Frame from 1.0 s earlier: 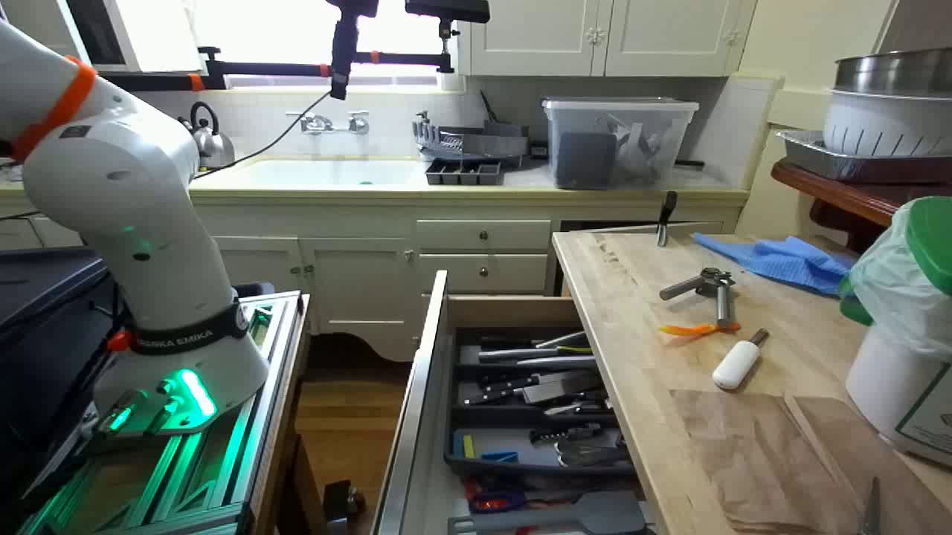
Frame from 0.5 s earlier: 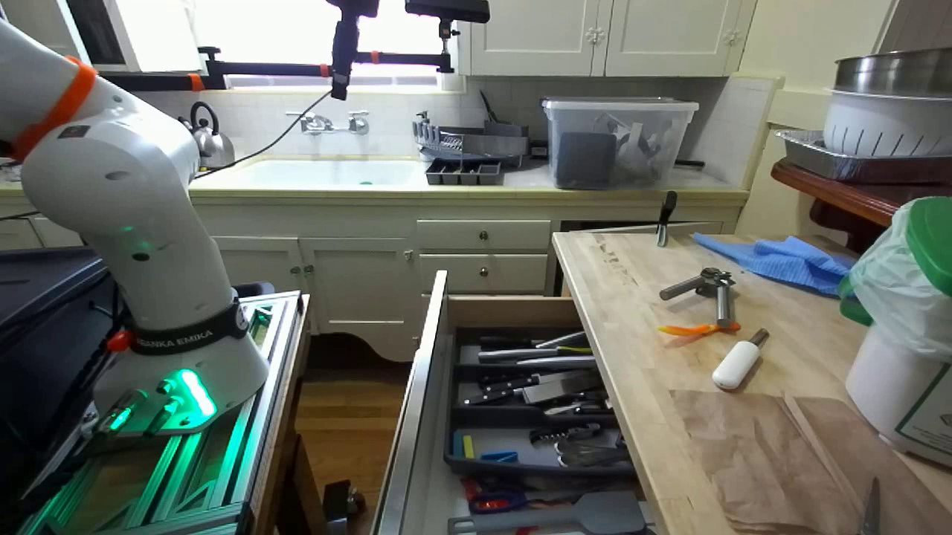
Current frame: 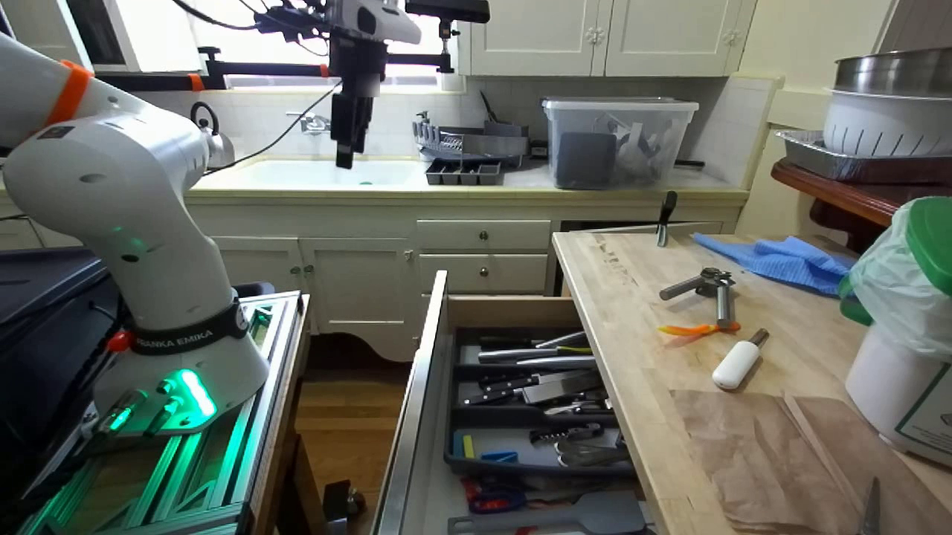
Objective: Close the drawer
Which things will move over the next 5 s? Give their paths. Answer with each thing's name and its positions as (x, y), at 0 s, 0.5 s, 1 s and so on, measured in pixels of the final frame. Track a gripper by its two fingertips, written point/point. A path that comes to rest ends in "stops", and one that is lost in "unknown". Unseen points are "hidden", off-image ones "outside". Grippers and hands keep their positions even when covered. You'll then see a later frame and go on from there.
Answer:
utensil drawer: (513, 422) (513, 422) (513, 422) (513, 422) (513, 422) (513, 422) (513, 422) (514, 422) (528, 422) (542, 423) (554, 424)
gripper: (346, 169)/(357, 154) (334, 210)/(340, 205) (347, 213)/(348, 213) (375, 264)/(375, 263) (363, 305)/(363, 304) (365, 314)/(365, 313) (370, 364)/(371, 363) (402, 382)/(402, 382) (419, 384)/(419, 383) (454, 391)/(454, 391) (466, 426)/(466, 425)

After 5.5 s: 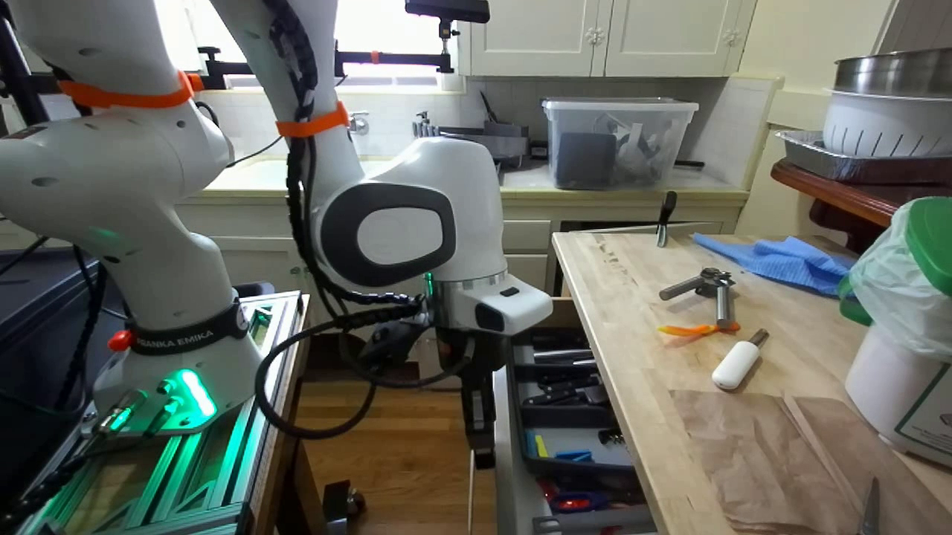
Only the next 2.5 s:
utensil drawer: (565, 425) (580, 427) (596, 429) (611, 431) (622, 433) (625, 434)
gripper: (487, 464)/(487, 464) (497, 474)/(497, 474) (519, 471)/(519, 471) (584, 473)/(584, 473) (531, 462)/(531, 461) (500, 421)/(500, 409)

